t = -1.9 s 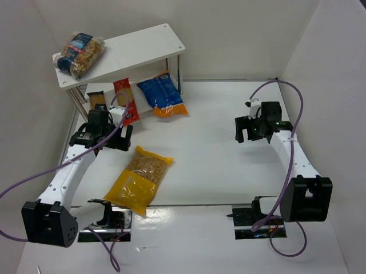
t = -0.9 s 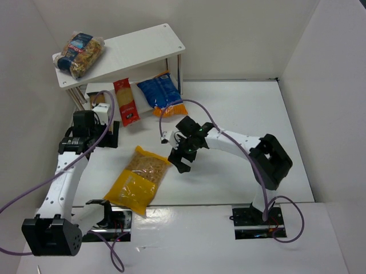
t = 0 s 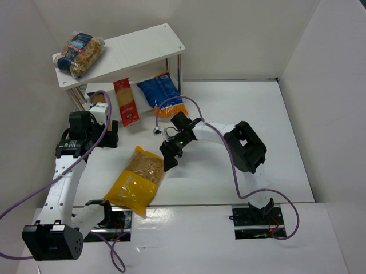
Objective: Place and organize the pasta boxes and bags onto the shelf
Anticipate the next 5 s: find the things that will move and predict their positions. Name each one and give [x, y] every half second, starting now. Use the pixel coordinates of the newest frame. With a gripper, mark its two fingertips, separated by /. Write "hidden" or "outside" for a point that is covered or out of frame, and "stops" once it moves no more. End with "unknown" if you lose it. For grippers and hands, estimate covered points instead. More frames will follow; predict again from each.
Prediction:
yellow pasta bag: [139, 180] [139, 180] [134, 182] [134, 182] [155, 149] [163, 139] [169, 127] [170, 122] stops
robot's left gripper: [97, 136]/[118, 138] [98, 136]/[118, 138] [98, 136]/[118, 139] [99, 135]/[119, 138] [112, 135]/[129, 142] [130, 130]/[144, 140] [138, 128]/[154, 138] [154, 130]/[168, 143] [156, 123]/[171, 135] [158, 124]/[173, 135] [158, 126]/[173, 137]
robot's right gripper: [164, 170]/[167, 161] [160, 170]/[163, 163] [155, 173]/[157, 166] [152, 171]/[153, 169] [168, 139]/[169, 137] [171, 130]/[172, 128] [174, 109]/[175, 109] stops

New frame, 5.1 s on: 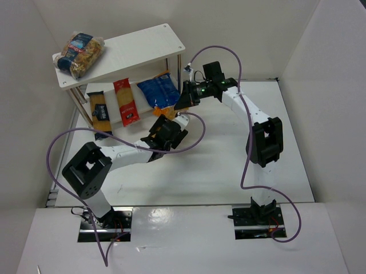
yellow pasta bag: [169, 122] [166, 114] [166, 104] [167, 80] [149, 46] [130, 33] [118, 43] [111, 50] stops
robot's left gripper: [159, 126]/[174, 136] [157, 127]/[160, 129] [155, 123]/[158, 126] [156, 87]/[160, 90] [138, 66]/[143, 68] [117, 24]/[122, 25] [104, 22]/[104, 22] [141, 41]/[165, 60] [146, 128]/[156, 148] [122, 140]/[140, 150] [121, 143]/[138, 150]
robot's right gripper: [174, 109]/[175, 108] [182, 101]/[189, 100] [215, 99]/[225, 99] [212, 132]/[223, 128] [219, 139]/[230, 132] [223, 142]/[234, 136] [223, 142]/[233, 136] [224, 142]/[234, 135] [226, 141]/[238, 133] [244, 135]/[263, 132] [254, 134]/[275, 132]

